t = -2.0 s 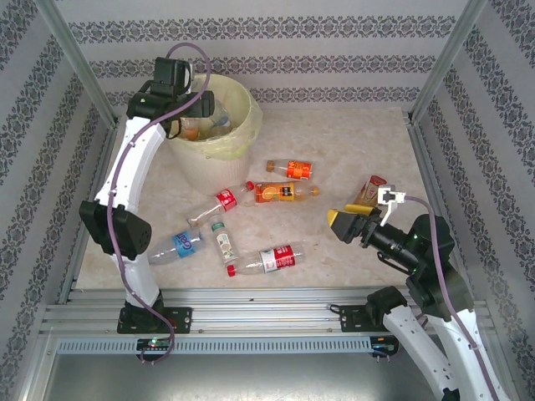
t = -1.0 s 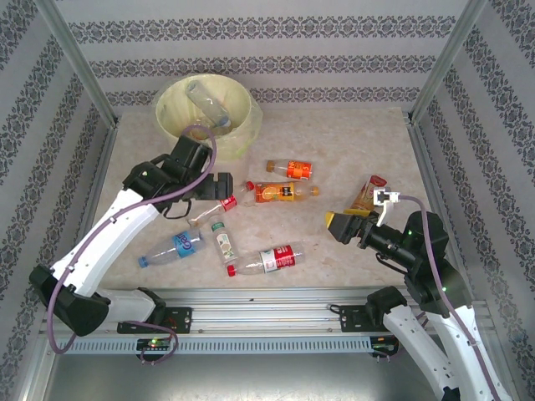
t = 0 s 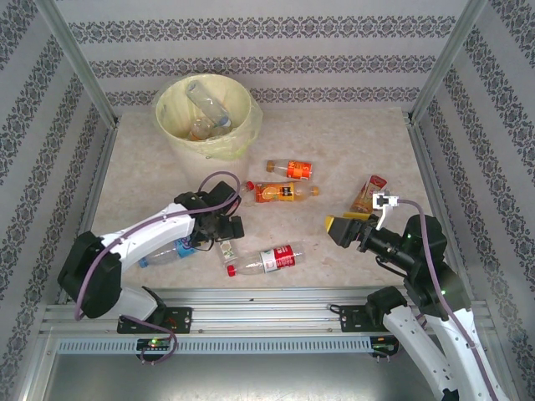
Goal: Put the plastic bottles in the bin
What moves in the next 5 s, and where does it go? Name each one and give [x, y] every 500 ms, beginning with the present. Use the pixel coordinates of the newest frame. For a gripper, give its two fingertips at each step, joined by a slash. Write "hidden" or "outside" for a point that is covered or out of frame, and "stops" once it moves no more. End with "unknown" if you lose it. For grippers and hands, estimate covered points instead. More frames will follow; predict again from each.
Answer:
clear bottle with green and white label: [222, 239] [223, 239] [226, 241] [227, 241] [240, 227] [268, 185] [263, 124] [208, 99] [201, 113] [205, 132] hidden
clear bottle with blue label: [173, 249] [177, 256] [180, 259] [183, 263] stops
robot's left gripper: [214, 240]/[242, 229] [220, 245]/[242, 236] [224, 246]/[242, 239] [226, 241]/[244, 235] [238, 228]/[256, 225] [268, 192]/[285, 192] [257, 120]/[275, 117] [198, 98]/[215, 89] [185, 111]/[205, 99] [182, 106]/[206, 95] [235, 130]/[266, 140]
robot's right gripper: [327, 218]/[343, 215] [326, 219]/[343, 218] [326, 220]/[343, 218] [326, 220]/[343, 218] [325, 219]/[342, 217] [325, 218]/[342, 216] [326, 217]/[343, 215] [327, 218]/[344, 215] [327, 218]/[344, 215] [328, 216]/[344, 214] [325, 204]/[346, 209]

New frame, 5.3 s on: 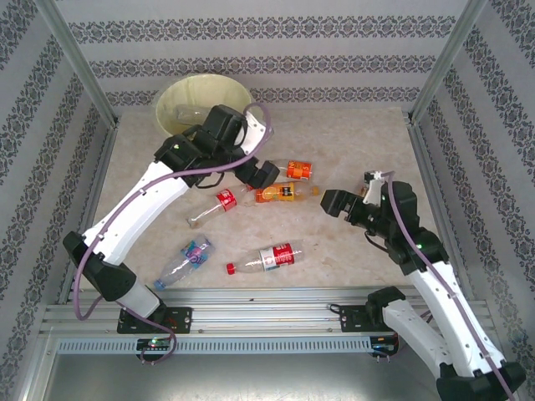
small bottle with orange label: [290, 169] [290, 169] [290, 169] [290, 169] [290, 169] [292, 167] [302, 163] [306, 162] [305, 161] [311, 154] [318, 167]
robot's left gripper: [254, 149]/[281, 166] [275, 183]/[295, 205] [275, 189]/[294, 213] [276, 189]/[295, 214] [277, 190]/[295, 216] [278, 191]/[296, 217] [278, 192]/[296, 218] [278, 192]/[296, 217] [279, 193]/[297, 219] [280, 195]/[299, 220] [286, 189]/[309, 205]
robot's right gripper: [324, 195]/[346, 203] [310, 183]/[335, 181] [299, 162]/[323, 152] [291, 171]/[312, 156] [289, 172]/[309, 157] [290, 172]/[307, 160] [306, 177]/[324, 170] [303, 173]/[320, 166] [306, 173]/[321, 168] [310, 171]/[326, 167] [316, 183]/[333, 183]

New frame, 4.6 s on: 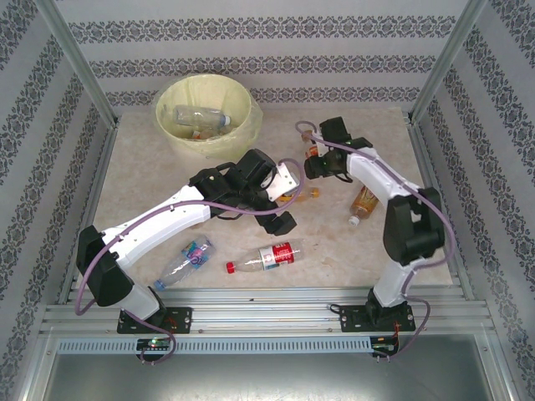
small bottle with orange label: [313, 153] [320, 170] [318, 192] [312, 199] [292, 179] [263, 145] [235, 111] [213, 109] [193, 115] [197, 124] [202, 128]
robot's left gripper: [281, 195]/[300, 219] [286, 188]/[311, 199] [295, 177]/[316, 172] [306, 171]/[316, 166] [306, 169]/[313, 166] [280, 139]/[287, 135] [225, 75]/[232, 70] [191, 65]/[200, 60] [180, 81]/[193, 80] [192, 91]/[213, 93] [193, 85]/[227, 89]
robot's right gripper: [312, 170]/[328, 167] [318, 186]/[334, 186] [310, 214]/[323, 212] [304, 224]/[315, 220] [302, 223]/[316, 219] [312, 217]/[330, 207] [319, 212]/[339, 200] [321, 214]/[341, 202] [321, 214]/[341, 203] [321, 215]/[341, 204] [322, 211]/[345, 206]

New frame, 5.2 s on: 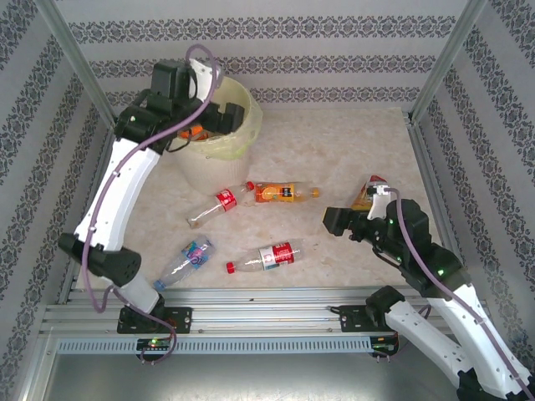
bottle with red and gold label: [367, 199] [367, 199] [367, 199] [367, 199] [367, 199] [367, 198] [365, 191] [359, 178] [332, 173] [316, 174] [300, 154]
robot's left gripper: [213, 97]/[245, 104] [270, 160]/[288, 169] [288, 186]/[306, 197] [288, 186]/[306, 199] [288, 187]/[306, 200] [288, 187]/[307, 201] [288, 187]/[306, 201] [291, 182]/[310, 192] [307, 177]/[324, 177] [306, 168]/[325, 167] [311, 165]/[322, 164]
robot's right gripper: [326, 209]/[352, 210] [344, 205]/[369, 217] [345, 211]/[363, 222] [345, 215]/[360, 224] [346, 217]/[358, 225] [348, 216]/[358, 224] [352, 215]/[359, 220] [345, 206]/[352, 210] [324, 208]/[330, 209] [312, 211]/[318, 210] [307, 212]/[315, 211]

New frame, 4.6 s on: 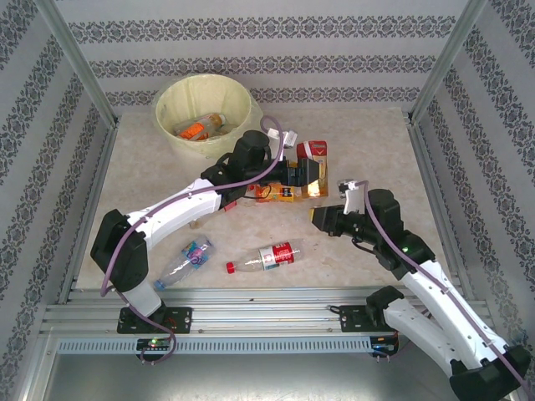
bottle with red and gold label: [313, 174] [296, 149] [279, 124] [247, 100] [212, 88] [214, 110] [220, 119] stops
robot's left gripper: [307, 167]/[324, 166] [311, 165]/[322, 164] [290, 129]/[305, 129] [228, 71]/[246, 69] [205, 71]/[225, 72] [206, 95]/[228, 98] [202, 98]/[233, 100] [192, 113]/[225, 118] [193, 183]/[225, 188] [193, 228]/[225, 231] [187, 251]/[219, 251]
robot's right gripper: [311, 211]/[317, 210] [305, 213]/[317, 210] [314, 209]/[335, 202] [322, 207]/[344, 197] [326, 210]/[348, 199] [325, 213]/[348, 202] [325, 215]/[348, 204] [320, 220]/[341, 209] [316, 223]/[336, 212] stops

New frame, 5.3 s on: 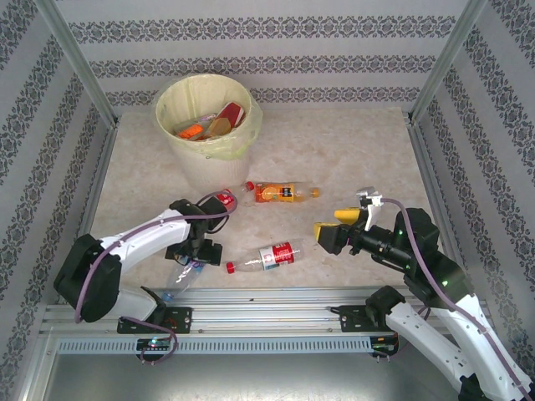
clear bottle with blue label: [186, 269] [196, 272] [211, 258] [237, 215] [242, 140] [204, 85] [201, 96] [200, 111] [203, 107] [196, 109] [195, 110]
robot's left gripper: [186, 258]/[217, 258] [194, 263]/[216, 261] [212, 248]/[232, 247] [240, 201]/[256, 202] [242, 126]/[260, 125] [199, 70]/[215, 63] [195, 71]/[213, 67] [193, 89]/[214, 88] [188, 93]/[220, 91] [214, 104]/[242, 106] [264, 166]/[283, 177]
robot's right gripper: [315, 225]/[334, 214] [315, 225]/[334, 214] [314, 224]/[332, 212] [312, 223]/[328, 209] [327, 213]/[343, 199] [331, 205]/[350, 192] [332, 203]/[352, 193] [331, 204]/[351, 194] [328, 204]/[348, 196] [325, 205]/[348, 204] [326, 198]/[349, 211]

